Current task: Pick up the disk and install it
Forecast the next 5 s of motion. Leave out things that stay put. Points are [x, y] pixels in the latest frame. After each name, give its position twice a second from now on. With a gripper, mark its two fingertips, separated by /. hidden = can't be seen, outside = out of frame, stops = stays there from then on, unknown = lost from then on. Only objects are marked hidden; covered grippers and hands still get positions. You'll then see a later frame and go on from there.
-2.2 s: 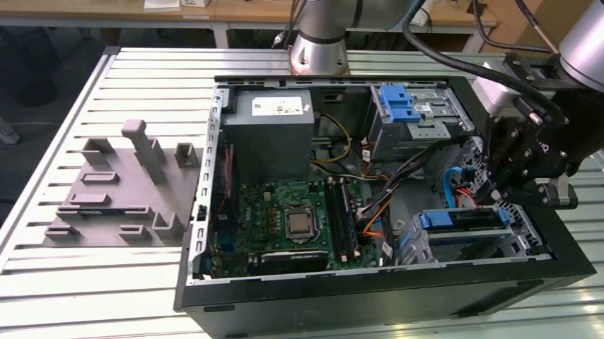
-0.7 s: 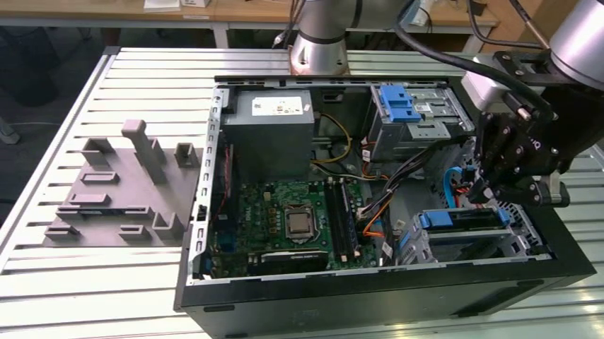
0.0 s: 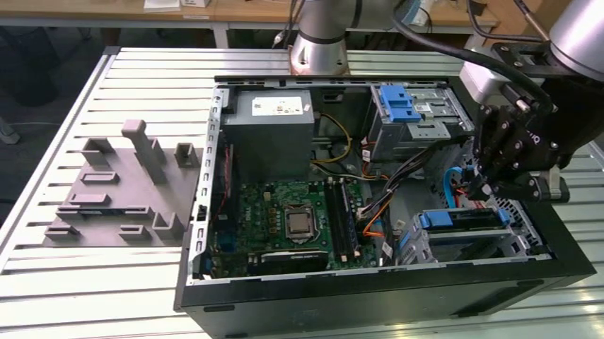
black robot gripper: [469, 198]/[467, 192] [470, 195]/[468, 189] [471, 191]/[470, 186] [474, 186]/[472, 181] [471, 182]/[469, 176] [468, 178]/[466, 172] [466, 174]/[463, 168] [465, 171]/[462, 165] [466, 174]/[462, 165] [464, 178]/[459, 168] [462, 183]/[457, 172]

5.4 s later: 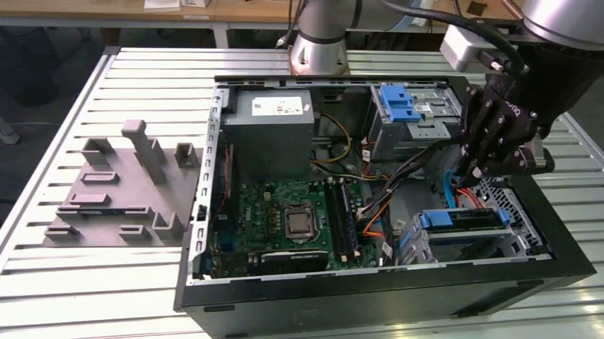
black robot gripper: [461, 186]/[456, 175] [458, 186]/[454, 178] [455, 187]/[453, 180] [455, 192]/[453, 186] [457, 198]/[455, 192] [456, 200]/[454, 194] [456, 201]/[454, 196] [457, 204]/[455, 198] [458, 206]/[456, 200] stops

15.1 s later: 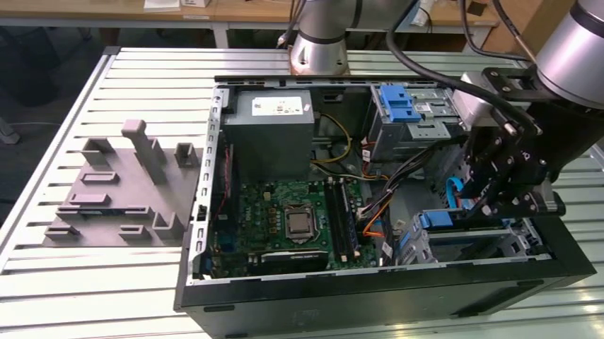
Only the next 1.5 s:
black robot gripper: [470, 218]/[462, 202] [471, 213]/[464, 199] [471, 209]/[466, 199] [470, 205]/[468, 200]

